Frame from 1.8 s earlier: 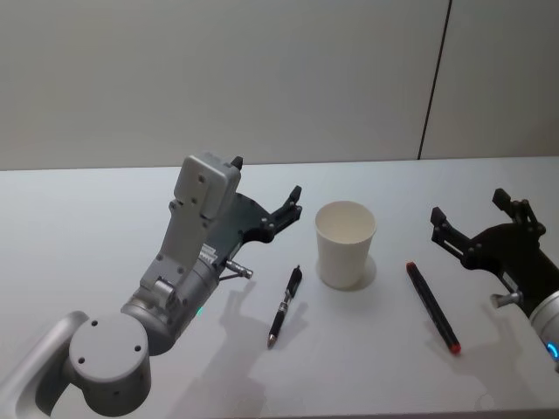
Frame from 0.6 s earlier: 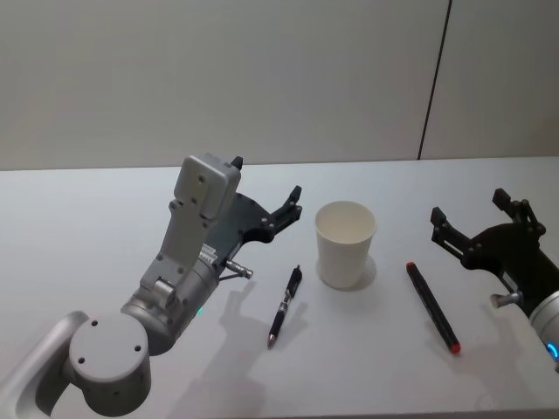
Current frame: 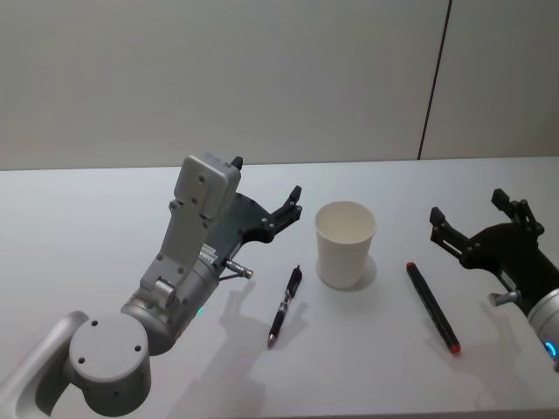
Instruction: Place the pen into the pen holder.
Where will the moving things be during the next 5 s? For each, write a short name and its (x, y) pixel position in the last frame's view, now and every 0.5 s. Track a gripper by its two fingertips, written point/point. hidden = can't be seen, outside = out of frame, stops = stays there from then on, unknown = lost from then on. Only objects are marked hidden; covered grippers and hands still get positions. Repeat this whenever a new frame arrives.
black marker with red ends: (433, 307) (433, 307) (433, 307) (433, 307) (433, 307) (433, 307) (432, 310) (429, 303) (426, 288) (423, 245) (418, 201)
robot's right gripper: (433, 213)/(492, 195) (426, 222)/(483, 208) (415, 240)/(469, 232) (403, 262)/(456, 255) (400, 282)/(451, 275) (406, 295)/(441, 289) (414, 299)/(430, 296) (415, 297)/(425, 295) (413, 272)/(423, 270) (412, 229)/(422, 227) (408, 184)/(419, 181)

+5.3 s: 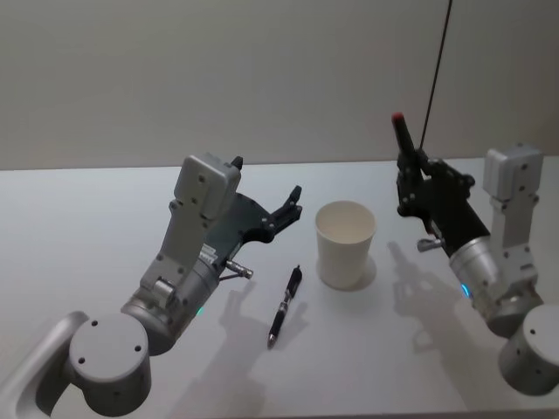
black marker with red ends: (414, 174) (385, 147) (364, 175) (343, 202) (331, 222) (334, 231) (337, 239) (339, 244) stops
robot's right gripper: (401, 155)/(412, 152) (373, 132)/(384, 128) (348, 142)/(358, 137) (325, 156)/(335, 151) (307, 164)/(331, 152) (296, 165)/(340, 142) (318, 147)/(367, 129) (359, 137)/(412, 127) (405, 152)/(460, 148) (441, 174)/(497, 174) (456, 184)/(513, 185)

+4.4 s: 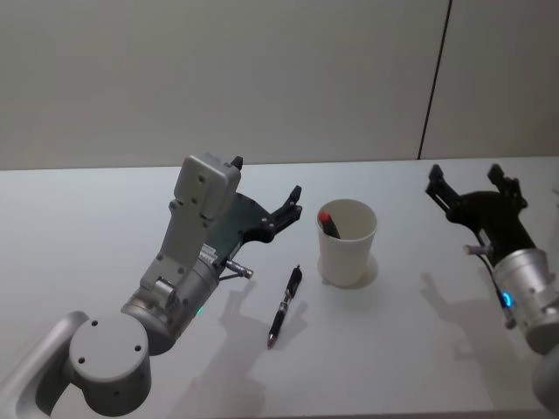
robot's left gripper: (237, 162)/(293, 190) (237, 162)/(293, 190) (232, 175)/(288, 201) (225, 211)/(279, 231) (231, 252)/(282, 269) (244, 278)/(292, 295) (249, 295)/(296, 313) (253, 307)/(294, 324) (262, 311)/(285, 321) (266, 315)/(280, 321) (270, 313)/(279, 317)
robot's right gripper: (435, 171)/(491, 170) (454, 183)/(511, 183) (460, 187)/(517, 188) stops

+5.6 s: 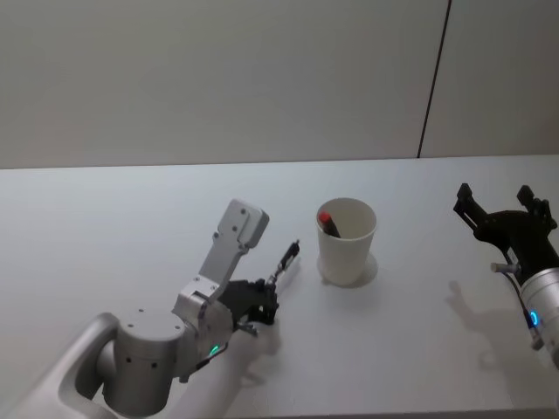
black and silver ballpoint pen: (273, 278) (247, 230) (253, 195) (260, 160) (285, 135) (325, 136) (365, 151) (385, 161) (392, 166) stops
robot's left gripper: (260, 284)/(267, 287) (231, 241)/(239, 245) (213, 207)/(222, 211) (230, 176)/(239, 180) (264, 152)/(273, 158) (304, 148)/(312, 156) (345, 168)/(352, 177) (359, 178)/(366, 187) (363, 181)/(370, 190) stops
robot's right gripper: (462, 188)/(520, 189) (462, 188)/(520, 189) (462, 188)/(520, 189) (462, 188)/(520, 189) (462, 188)/(520, 189) (462, 188)/(519, 189) (461, 188)/(518, 188) (449, 184)/(504, 180) (446, 183)/(498, 174) (446, 190)/(492, 172) (450, 197)/(484, 170)

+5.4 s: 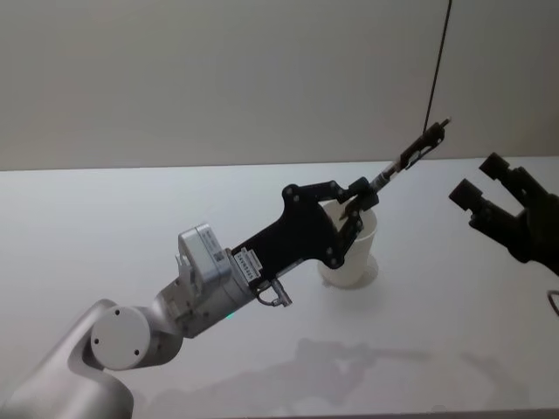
black and silver ballpoint pen: (395, 168) (395, 168) (395, 168) (395, 168) (397, 166) (406, 159) (418, 151) (429, 143) (425, 148) (403, 165) (387, 179)
robot's left gripper: (365, 182)/(371, 192) (364, 182)/(371, 192) (364, 182)/(371, 192) (364, 182)/(371, 192) (363, 177)/(376, 195) (356, 162)/(388, 209) (349, 155)/(392, 217) stops
robot's right gripper: (456, 187)/(484, 160) (435, 166)/(467, 143) (413, 152)/(445, 134) (411, 139)/(427, 131) (415, 134)/(420, 131) (416, 128)/(422, 126) (427, 119)/(433, 116) (444, 112)/(452, 110) (437, 122)/(445, 120) (407, 138)/(415, 137) (376, 153)/(394, 150)

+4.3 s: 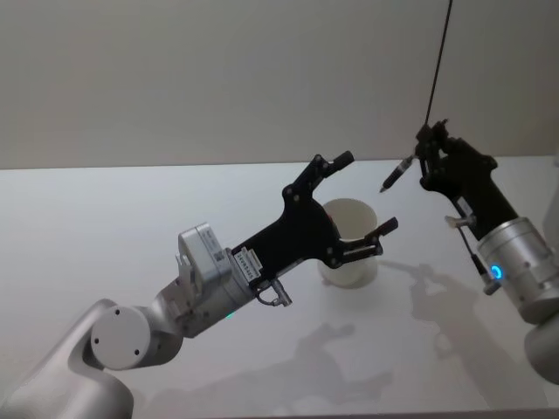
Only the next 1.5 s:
black and silver ballpoint pen: (414, 155) (387, 179) hidden hidden
robot's right gripper: (421, 131)/(429, 130) (388, 149)/(397, 147) (362, 158)/(393, 152) (350, 163)/(397, 154)

